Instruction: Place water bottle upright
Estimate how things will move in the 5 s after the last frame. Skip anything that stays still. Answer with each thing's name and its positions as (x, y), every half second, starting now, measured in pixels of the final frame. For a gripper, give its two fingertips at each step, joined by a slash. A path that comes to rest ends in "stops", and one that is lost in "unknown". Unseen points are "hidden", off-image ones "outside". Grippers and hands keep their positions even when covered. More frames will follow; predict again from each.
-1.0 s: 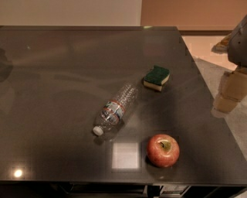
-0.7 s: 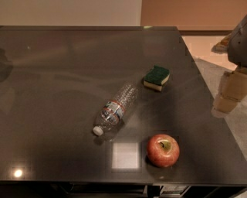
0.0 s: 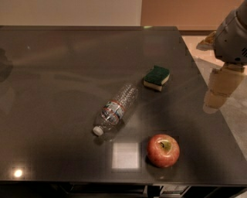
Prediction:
clear plastic water bottle: (116, 109) (116, 109) (116, 109) (116, 109) (116, 109) (116, 109) (116, 109) (116, 109) (116, 109) (117, 108) (114, 102)
robot gripper with beige fingers: (197, 47)/(209, 111) (166, 53)/(187, 110) (135, 59)/(164, 110) (112, 70)/(148, 115) (101, 79)/(140, 120) (93, 88)/(137, 125) (90, 97)/(137, 130) (91, 105)/(135, 132) (97, 114)/(127, 131) (101, 115)/(121, 127) (99, 107)/(114, 118)

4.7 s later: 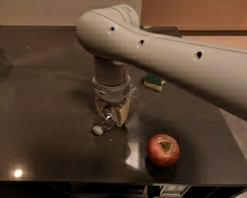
clear plastic water bottle: (117, 108) (112, 98) (108, 88) (103, 83) (99, 83) (97, 75) (98, 75) (99, 77) (102, 79) (104, 81) (107, 82)
robot gripper with beige fingers: (102, 116)/(119, 126) (97, 102)/(111, 114) (93, 88)/(103, 103) (88, 79)/(95, 95) (85, 75)/(87, 94) (85, 66)/(85, 82) (87, 64)/(86, 79) (90, 65)/(89, 80) (93, 67)/(91, 82) (96, 69)/(94, 84) (98, 68)/(97, 87)

